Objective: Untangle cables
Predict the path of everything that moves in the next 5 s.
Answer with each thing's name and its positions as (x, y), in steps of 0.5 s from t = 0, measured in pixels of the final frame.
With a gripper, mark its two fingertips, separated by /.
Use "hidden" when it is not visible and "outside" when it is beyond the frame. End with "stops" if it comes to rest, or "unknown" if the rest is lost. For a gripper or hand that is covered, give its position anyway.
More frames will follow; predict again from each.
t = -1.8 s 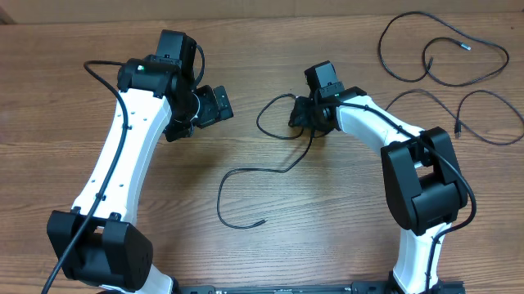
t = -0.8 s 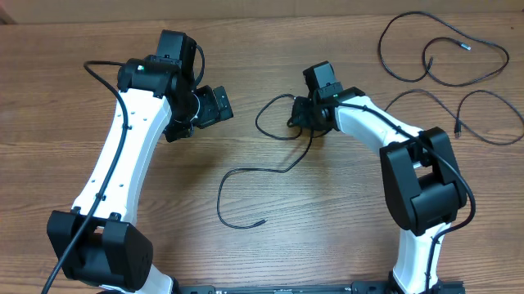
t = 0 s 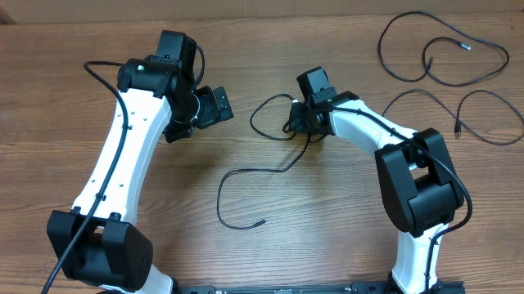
robot's right gripper: (299, 124)/(299, 124) (297, 111)/(297, 111) (290, 113)/(306, 115) (290, 113)/(305, 114) (290, 123)/(299, 122) (294, 125)/(297, 124) (296, 125)/(296, 125) (302, 125)/(302, 125) (288, 116)/(307, 116) (296, 121)/(311, 123) (297, 129)/(307, 131)

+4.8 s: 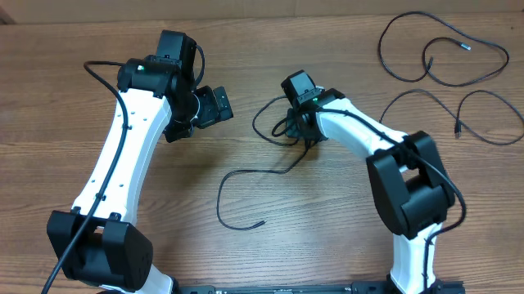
black USB cable: (268, 161) (268, 161) (268, 163) (268, 164) (268, 165) (267, 166) (267, 167) (267, 167) (267, 167) (273, 174) (273, 174)
robot's right gripper: (297, 131)/(309, 132) (298, 129)/(306, 130) (303, 131)/(303, 131) (300, 122)/(300, 122) (301, 129)/(309, 130) (278, 116)/(295, 116) (264, 147)/(285, 141) (268, 149)/(277, 144) (269, 152)/(278, 147) (275, 150)/(275, 150) (269, 135)/(269, 135)

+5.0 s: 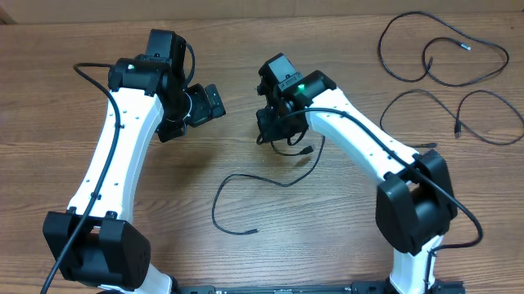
black USB cable: (273, 174) (270, 189) (282, 180) (311, 171) (339, 164) (366, 157) (376, 154) (394, 159) (431, 175) (438, 179) (437, 180)
robot's right gripper: (269, 135)/(269, 135) (266, 148)/(266, 148) (298, 128)/(298, 128) (336, 135)/(336, 135) (401, 128)/(401, 128) (427, 134)/(427, 134) (439, 137)/(439, 137) (469, 149)/(469, 149) outside outside (402, 114)/(431, 136)

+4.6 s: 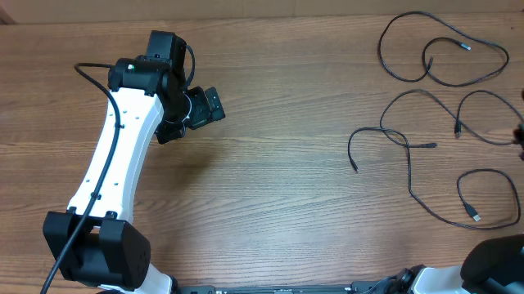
black USB cable: (437, 180) (437, 180) (437, 180) (441, 184) (447, 191) (453, 197) (460, 205) (468, 212) stops
robot's right gripper: (518, 145)/outside (374, 116)/(405, 134) (329, 146)/(356, 149) (339, 156)/(356, 158) (349, 164)/(349, 164) (365, 176)/(365, 176) (385, 192)/(385, 192) (409, 191)/(410, 191) (384, 180)/(410, 198) (400, 154)/(431, 182) (501, 157)/(515, 198)

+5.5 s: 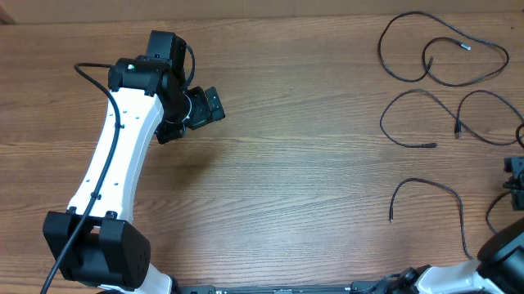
black USB cable: (468, 212) (468, 212) (467, 212) (464, 212) (453, 208) (449, 199) stops
robot's right gripper: (511, 176)/(518, 203) (510, 191)/(516, 208) (501, 197)/(507, 212) (497, 194)/(498, 197) (477, 172)/(477, 172) (468, 156)/(469, 157) (469, 146)/(476, 168) (491, 141)/(506, 179) outside (504, 206)/(512, 236) (507, 205)/(512, 226)

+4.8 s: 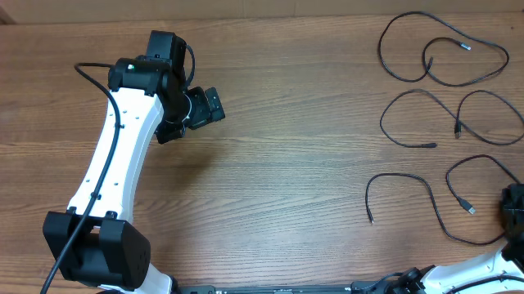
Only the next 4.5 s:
robot's right gripper: (504, 209)/(509, 230) (501, 196)/(508, 226) (501, 177)/(509, 213) (493, 180)/(500, 217) (461, 195)/(466, 232) (471, 206)/(474, 246) (467, 214)/(469, 253) (469, 208)/(469, 247) (471, 200)/(470, 239) (472, 195)/(470, 228)

